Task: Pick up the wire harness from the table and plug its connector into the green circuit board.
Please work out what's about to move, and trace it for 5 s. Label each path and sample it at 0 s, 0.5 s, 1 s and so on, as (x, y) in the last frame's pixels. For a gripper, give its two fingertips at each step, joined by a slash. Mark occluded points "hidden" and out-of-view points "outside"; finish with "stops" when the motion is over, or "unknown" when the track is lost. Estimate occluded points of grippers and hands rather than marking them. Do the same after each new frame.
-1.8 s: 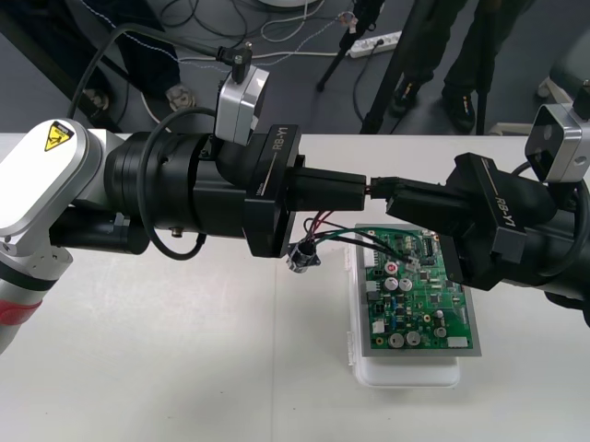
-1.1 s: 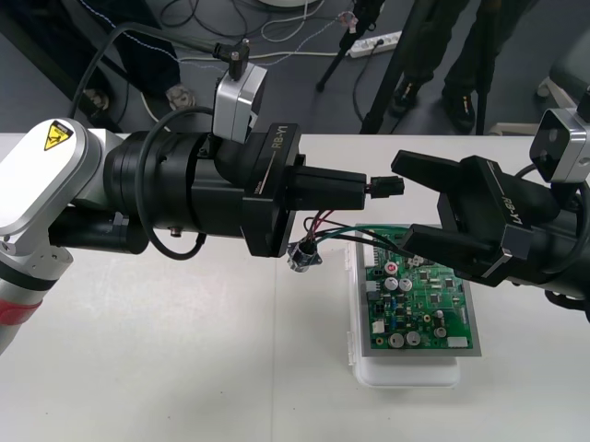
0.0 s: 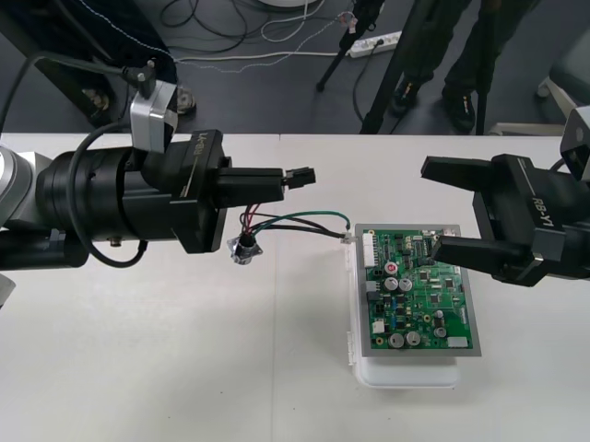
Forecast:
wire harness: (282, 219) (253, 251) (236, 277) (234, 295) (247, 298) (270, 301) (287, 300) (299, 299) (310, 297) (315, 297) (317, 299)
robot's left gripper: (280, 192)/(280, 190) (239, 230)/(239, 228) (223, 267)/(223, 265) (225, 289)/(226, 287) (239, 294)/(239, 293) (262, 297)/(262, 295) (279, 295)/(279, 294) (297, 296)/(297, 295) (315, 293)/(315, 292) (325, 297)/(326, 296) (333, 301)/(333, 300)
robot's right gripper: (433, 239)/(422, 167) (452, 254)/(448, 178) (475, 280)/(467, 203) (507, 309)/(498, 241) (522, 308)/(517, 243) (518, 324)/(509, 262) (502, 320)/(491, 261) (484, 318)/(473, 260) (477, 319)/(466, 261) (471, 320)/(461, 262) (471, 320)/(461, 262)

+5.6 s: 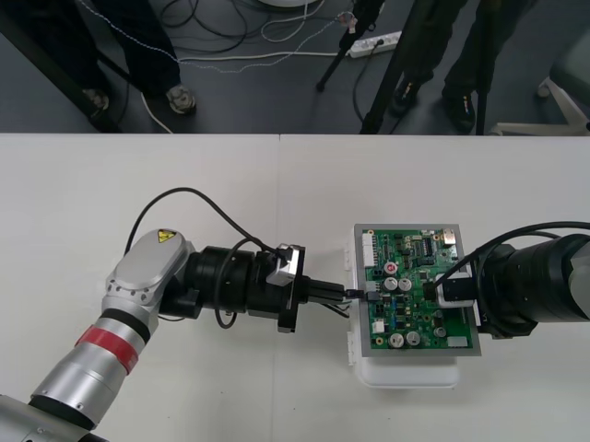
robot's left gripper: (337, 301)/(337, 300) (341, 303)/(341, 302) (340, 305)/(340, 304) (343, 303)/(343, 302) (348, 303)/(349, 302) (349, 303)/(349, 302) (350, 323)/(353, 277) (341, 326)/(344, 266) (283, 314)/(289, 255) (210, 306)/(216, 244) (142, 296)/(149, 231)
robot's right gripper: (471, 319)/(461, 261) (471, 319)/(461, 261) (471, 319)/(461, 261) (471, 319)/(461, 261) (471, 319)/(461, 261) (471, 319)/(462, 261) (471, 318)/(462, 260) (472, 318)/(462, 260) (475, 318)/(466, 260) (514, 305)/(505, 243) (533, 287)/(522, 219)

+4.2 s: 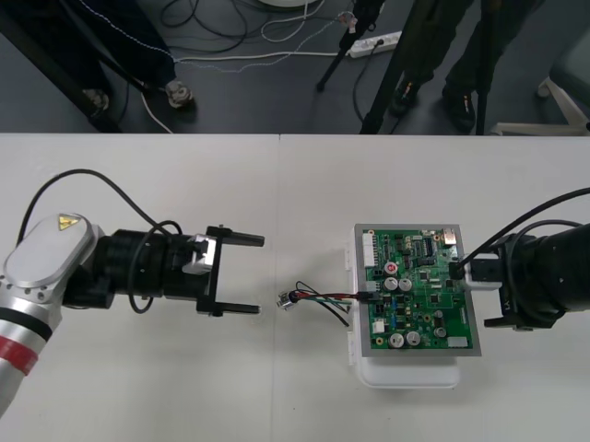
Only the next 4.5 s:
robot's left gripper: (252, 310)/(258, 251) (182, 300)/(187, 238) (117, 296)/(128, 227) (64, 290)/(82, 212) (48, 288)/(69, 210) stops
robot's right gripper: (486, 314)/(479, 255) (532, 300)/(521, 236) (536, 283)/(523, 214) (572, 293)/(555, 213) (583, 301)/(567, 221) (576, 307)/(559, 227) (570, 313)/(552, 233) (568, 316)/(549, 235) stops

